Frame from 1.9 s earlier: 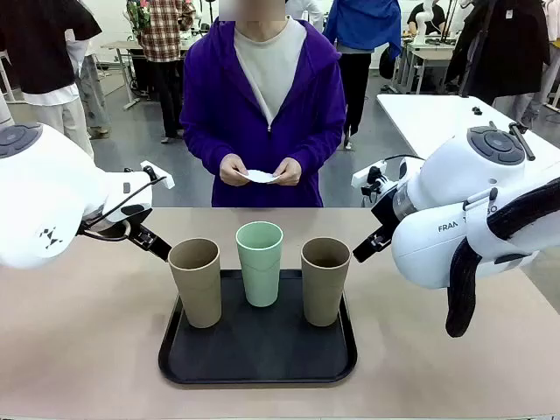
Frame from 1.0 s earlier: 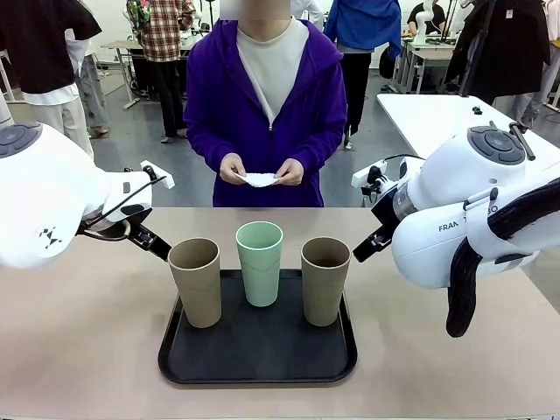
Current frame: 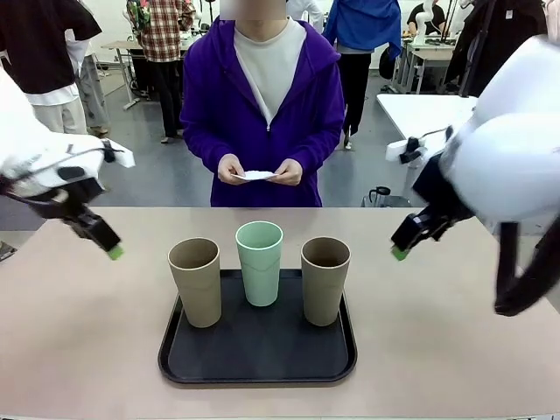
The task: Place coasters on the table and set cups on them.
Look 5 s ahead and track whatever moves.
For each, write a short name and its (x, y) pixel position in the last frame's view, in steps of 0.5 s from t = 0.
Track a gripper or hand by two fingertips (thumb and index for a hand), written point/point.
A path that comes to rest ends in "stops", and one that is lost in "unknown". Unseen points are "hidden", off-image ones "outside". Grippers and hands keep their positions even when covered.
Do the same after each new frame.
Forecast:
white scalloped coaster: (258, 176) (259, 176) (259, 178) (259, 180) (260, 181) (263, 183) (264, 183) (332, 204) (427, 241) stops
hand on the right: (275, 173)/(266, 179) (275, 174)/(267, 180) (274, 175)/(268, 182) (273, 177)/(269, 183) (274, 178)/(270, 185) (277, 180)/(273, 188) (277, 180)/(273, 187) (348, 200)/(345, 206) (423, 228)/(429, 228) (393, 215)/(397, 219) (277, 169)/(266, 184)
robot's left gripper: (125, 256)/(97, 235) (88, 262)/(60, 239) (93, 259)/(70, 247) (52, 193)/(58, 219) (21, 202)/(19, 242) outside outside stops
robot's right gripper: (425, 239)/(391, 256) (456, 243)/(417, 261) (459, 246)/(429, 235) (498, 232)/(496, 182) (531, 222)/(542, 167) outside outside stops

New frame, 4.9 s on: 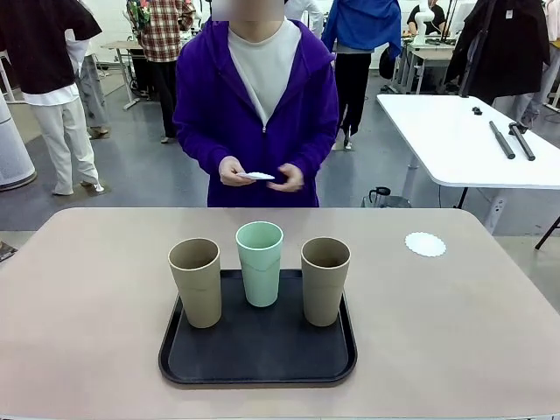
white scalloped coaster: (255, 176) (248, 176) (242, 177) (244, 176) (249, 176) stops
white scalloped coaster: (255, 176) (250, 177) (244, 177) (247, 177) (252, 176) stops
hand on the left: (245, 173)/(255, 180) (239, 174)/(249, 181) (234, 175)/(244, 182) (237, 174)/(246, 181) (241, 173)/(251, 180) stops
hand on the right: (279, 169)/(268, 185) (267, 172)/(258, 183) (254, 174)/(248, 182) (256, 174)/(250, 181) (260, 173)/(254, 180) stops
robot's right gripper: outside outside outside (531, 199)/(506, 201) (475, 212)/(458, 225) (474, 212)/(458, 225) (434, 199)/(435, 215) (396, 209)/(413, 225) (394, 225)/(411, 244) (390, 227)/(409, 246) (382, 239)/(398, 262)

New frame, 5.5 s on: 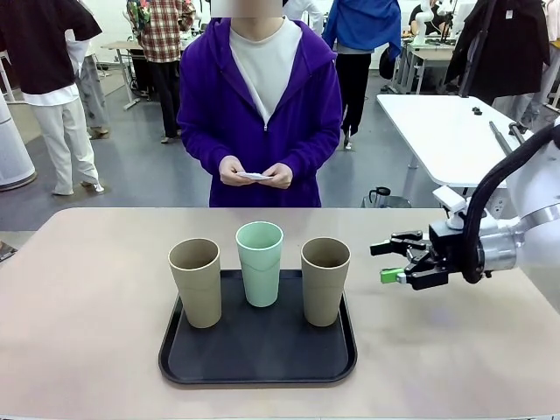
brown plastic cup: (325, 280) (325, 280) (325, 280) (325, 280) (325, 280) (325, 280) (325, 280) (323, 281) (339, 238) (360, 184) (370, 160)
robot's right gripper: (371, 251)/(381, 276) (347, 265)/(357, 287) (338, 267)/(349, 291) (338, 268)/(349, 291) (336, 268)/(346, 290) (324, 275)/(335, 299) (319, 277)/(331, 300) (308, 289)/(312, 297) (312, 276)/(322, 297) (344, 198)/(352, 211) (356, 165)/(362, 175)

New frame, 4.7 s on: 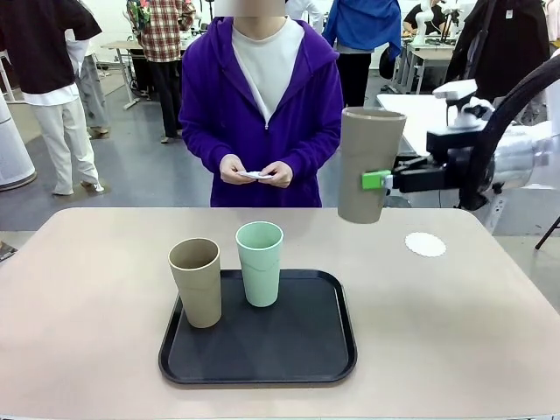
brown plastic cup: (368, 163) (371, 158) (429, 148) (468, 140) (471, 138) (468, 142) (455, 161) (438, 187) (442, 201) (441, 203) (436, 205)
robot's right gripper: (354, 170)/(361, 180) (356, 165)/(362, 175) (417, 157)/(419, 166) (461, 145)/(459, 151) (460, 144)/(459, 150) (460, 147)/(457, 153) (446, 166)/(441, 176) (432, 190)/(429, 200) (436, 204)/(433, 214) (436, 205)/(433, 215) (429, 207)/(427, 218)

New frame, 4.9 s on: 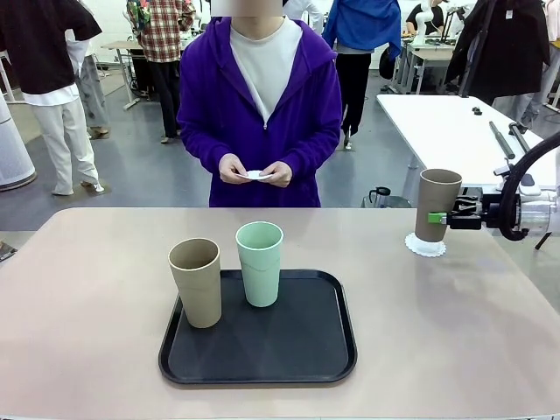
brown plastic cup: (437, 205) (435, 207) (434, 211) (435, 213) stops
robot's right gripper: (430, 206)/(428, 217) (429, 209)/(427, 220) (427, 213)/(426, 225) (427, 215)/(426, 227) (428, 215)/(426, 226) (428, 216)/(426, 229) (429, 217)/(428, 230) (432, 227)/(431, 242) (449, 230)/(447, 245) (498, 230)/(483, 242) (503, 202)/(475, 211)

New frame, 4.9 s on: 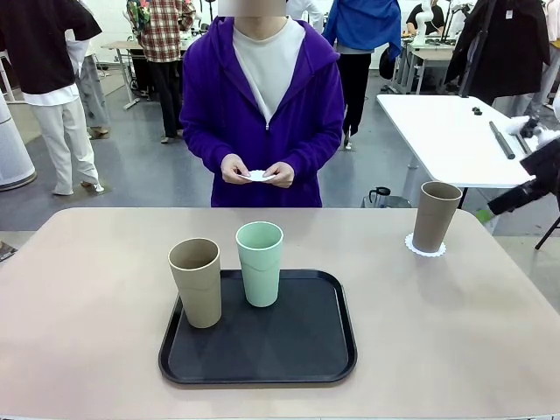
white scalloped coaster: (255, 176) (255, 176) (255, 176) (255, 176) (255, 175) (255, 175) (255, 176) (255, 176) (251, 176) (229, 174) (101, 232)
white scalloped coaster: (259, 176) (260, 176) (260, 176) (260, 176) (260, 175) (260, 175) (260, 176) (259, 176) (259, 177) (259, 174) (263, 165)
hand on the left: (248, 174)/(253, 180) (249, 175)/(254, 180) (249, 175)/(254, 180) (249, 175)/(254, 180) (249, 175)/(254, 180) (249, 175)/(255, 180) (249, 175)/(254, 180) (249, 175)/(252, 180) (242, 174)/(246, 180) (217, 172)/(225, 178) (97, 223)/(85, 222)
hand on the right: (264, 174)/(262, 180) (266, 174)/(262, 181) (266, 175)/(261, 182) (267, 175)/(261, 182) (267, 174)/(261, 181) (267, 174)/(261, 181) (268, 175)/(261, 183) (268, 176)/(261, 184) (268, 176)/(261, 184) (268, 173)/(260, 180) (271, 165)/(262, 171)
robot's right gripper: (505, 209)/(480, 218) (501, 193)/(464, 203) (500, 193)/(462, 202) (500, 193)/(462, 201) (500, 196)/(462, 203) (547, 210)/(536, 182) (552, 223)/(558, 187) outside (557, 255)/outside stops

